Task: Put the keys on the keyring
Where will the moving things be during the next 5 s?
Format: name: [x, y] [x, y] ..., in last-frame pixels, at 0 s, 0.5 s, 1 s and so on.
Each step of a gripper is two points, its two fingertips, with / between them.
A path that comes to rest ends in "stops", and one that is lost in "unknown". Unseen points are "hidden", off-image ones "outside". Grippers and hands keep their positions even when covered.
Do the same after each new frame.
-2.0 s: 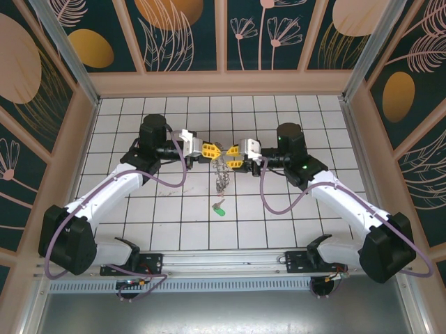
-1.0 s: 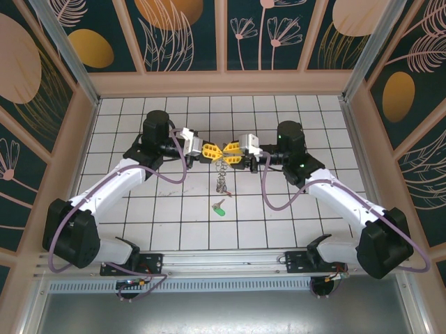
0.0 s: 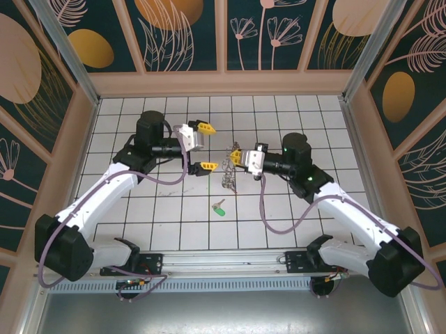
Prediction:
large metal keyring disc with small rings: [231, 166] [241, 173] [259, 152] [273, 142] [270, 142] [267, 145] [272, 141] [272, 142] [268, 145] [271, 143] [266, 149]
key with red tag: [234, 191] [242, 198] [244, 181] [267, 162] [259, 167] [253, 170] [271, 157] [269, 158] [256, 171] [266, 162] [255, 177]
key with blue tag: [230, 186] [239, 196] [241, 177] [269, 161] [265, 167] [253, 168] [267, 156] [266, 157] [257, 168] [264, 161] [258, 177]
robot's left gripper: [215, 134]/[218, 164] [198, 154]/[210, 166] [213, 179]/[221, 186] [212, 195]/[213, 207] [214, 198]/[211, 207] [213, 200]/[209, 209] [212, 205]/[210, 209] [212, 206]/[211, 210] [213, 203]/[211, 208] stops
robot's right gripper: [231, 156]/[231, 156] [243, 161]/[243, 161] [266, 140]/[266, 140] [274, 133]/[274, 133] stops

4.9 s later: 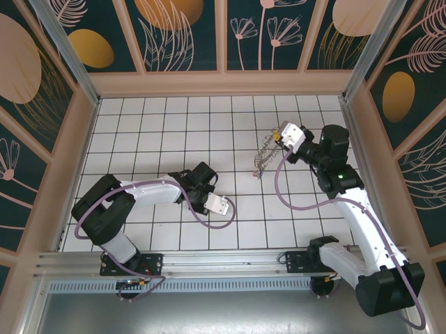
large metal keyring disc with small rings: [268, 146] [256, 161] [244, 176] [236, 183] [233, 180] [231, 177] stops
key with red tag: [256, 174] [248, 189] [239, 204] [233, 211] [232, 205] [230, 200] [236, 206] [231, 201] stops
key with blue tag: [260, 175] [250, 188] [241, 202] [234, 208] [231, 202] [228, 197] [234, 202] [230, 198] [229, 198] [231, 200] [233, 200]
robot's left gripper: [213, 205]/[213, 206] [214, 190]/[214, 190] [218, 161]/[218, 161] [226, 154]/[226, 155] [229, 166]/[229, 167] [229, 163]/[229, 163] [227, 164]/[227, 164] [227, 164]/[227, 165] [227, 165]/[227, 165] stops
robot's right gripper: [275, 134]/[275, 133] [269, 145]/[269, 145] [246, 170]/[246, 170] [238, 174]/[238, 174] [234, 171]/[234, 170] [233, 170]/[233, 170] [234, 168]/[234, 168] [233, 168]/[233, 168] [232, 168]/[232, 168] [233, 167]/[233, 167] [236, 165]/[236, 165]

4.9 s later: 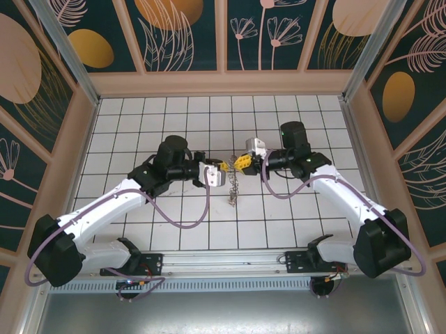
large metal keyring disc with small rings: [233, 177] [230, 175] [227, 174] [224, 172] [226, 171] [227, 169] [227, 168] [223, 167] [218, 168] [220, 172] [221, 175]
key with green tag: [229, 168] [229, 166] [229, 164] [229, 161] [228, 161] [228, 161] [227, 161] hidden hidden [218, 166] [219, 168]
key with red tag: [232, 202] [227, 200] [222, 198] [217, 196] [221, 196] [226, 196] [229, 196] [230, 192] [222, 192] [223, 196] [221, 200]
key with blue tag: [233, 200] [230, 199] [227, 198] [224, 198] [225, 196] [227, 194] [228, 192] [227, 189] [220, 189] [225, 193] [221, 197]
robot's left gripper: [227, 168]/[227, 169] [229, 165]/[229, 166] [230, 155]/[231, 161] [217, 145]/[222, 157] [224, 148]/[227, 155] [224, 151]/[226, 157] [226, 155]/[227, 159] [224, 155]/[224, 155] [214, 159]/[214, 159] [213, 164]/[213, 165] [217, 167]/[217, 167]
robot's right gripper: [235, 166]/[235, 166] [237, 162]/[237, 161] [232, 153]/[232, 153] [231, 154]/[231, 154] [229, 155]/[229, 155] [229, 156]/[229, 155] [229, 155]/[229, 155] [229, 154]/[229, 154] [231, 166]/[231, 156] [222, 167]/[221, 158] [219, 170]/[219, 165]

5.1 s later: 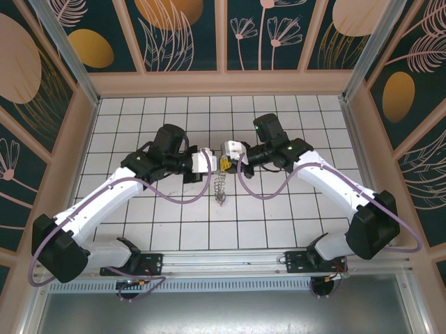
large metal keyring disc with small rings: [221, 175] [220, 175] [221, 167] [221, 159] [220, 159] [218, 173] [222, 172] [221, 167] [220, 163] [220, 164] [217, 165]
key with green tag: [219, 169] [219, 170] [218, 161] [218, 152] [216, 150] [214, 160] [217, 159] stops
key with red tag: [221, 201] [220, 199] [221, 191] [223, 183] [216, 185] [218, 198] [225, 199] [224, 194] [223, 189] [220, 190] [215, 189]
key with blue tag: [220, 198] [220, 196] [221, 188] [221, 181] [220, 181] [225, 195] [224, 197] [226, 192] [227, 187] [225, 188] [216, 187]
robot's left gripper: [217, 167]/[217, 168] [216, 165]/[216, 168] [217, 153]/[219, 160] [220, 160]/[221, 161] [212, 159]/[215, 170] [209, 146]/[214, 159] [216, 154]/[216, 155] [216, 155]/[216, 156] [209, 148]/[212, 159] [214, 137]/[217, 147] [218, 153]/[218, 157]
robot's right gripper: [219, 168]/[219, 168] [221, 167]/[221, 167] [221, 163]/[221, 163] [223, 150]/[223, 149] [223, 147]/[223, 146] [219, 158]/[219, 158] [218, 157]/[218, 157] [221, 149]/[221, 149] [222, 145]/[222, 145] [218, 152]/[218, 152] [219, 151]/[219, 151]

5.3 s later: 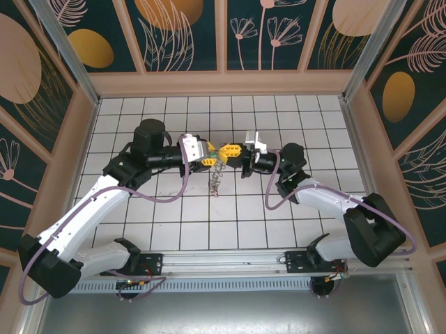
large metal keyring disc with small rings: [217, 167] [221, 168] [216, 168] [211, 168] [210, 173] [212, 174] [214, 169] [215, 165] [216, 169] [216, 170] [213, 183]
key with green tag: [214, 154] [215, 157] hidden hidden hidden hidden hidden hidden [211, 158] [213, 162] [214, 176]
key with red tag: [215, 193] [225, 195] [218, 194] [211, 193] [215, 198] [215, 202] [217, 196] [217, 193] [215, 195] [224, 190] [226, 202]
key with blue tag: [214, 190] [224, 192] [217, 191] [211, 190] [213, 194] [213, 199] [215, 193] [216, 190] [217, 192] [220, 188] [214, 202]
robot's left gripper: [214, 150]/[215, 160] [217, 154]/[217, 158] [216, 155]/[216, 156] [208, 157]/[208, 157] [207, 161]/[207, 162] [208, 162]/[209, 163] [207, 156]/[209, 165] [210, 155]/[211, 161] [208, 154]/[208, 155] [210, 155]/[211, 159] [207, 151]/[208, 152]
robot's right gripper: [220, 152]/[220, 151] [219, 153]/[219, 153] [218, 153]/[218, 153] [218, 153]/[218, 146] [213, 163]/[213, 154] [212, 163]/[212, 160] [214, 162]/[214, 162] [215, 150]/[215, 150] [218, 148]/[218, 148] [219, 140]/[220, 140] [226, 144]/[228, 140]

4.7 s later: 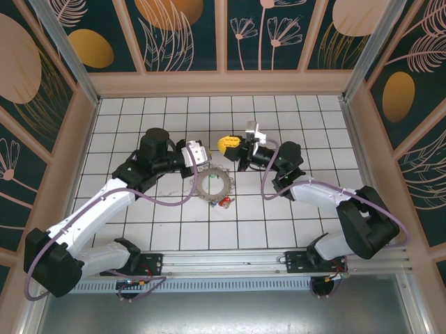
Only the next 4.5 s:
large metal keyring disc with small rings: [213, 184] [213, 183] [213, 183] [213, 183] [213, 183] [213, 182] [214, 182] [214, 177] [216, 178] [221, 180]
key with red tag: [226, 202] [226, 202] [226, 202] [226, 202] [226, 202] [226, 202] [226, 202] [228, 199] [232, 194] [238, 193]
key with blue tag: [214, 202] [214, 201] [214, 201] [214, 201] [214, 201] [214, 201] [214, 201] [216, 197] [222, 194] [229, 193]
robot's left gripper: [211, 154]/[211, 155] [199, 145]/[204, 153] [177, 139]/[188, 143] [157, 139]/[169, 140] [156, 141]/[168, 143] [156, 142]/[168, 145] [156, 142]/[168, 145] [159, 137]/[170, 140] [165, 129]/[176, 134] [186, 147]/[195, 157]
robot's right gripper: [219, 142]/[219, 142] [238, 135]/[244, 129] [219, 151]/[225, 147] [211, 159]/[218, 155] [212, 165]/[216, 163] [214, 165]/[217, 163] [217, 163]/[217, 163] [216, 156]/[216, 156] [216, 154]/[216, 154] [224, 164]/[224, 164]

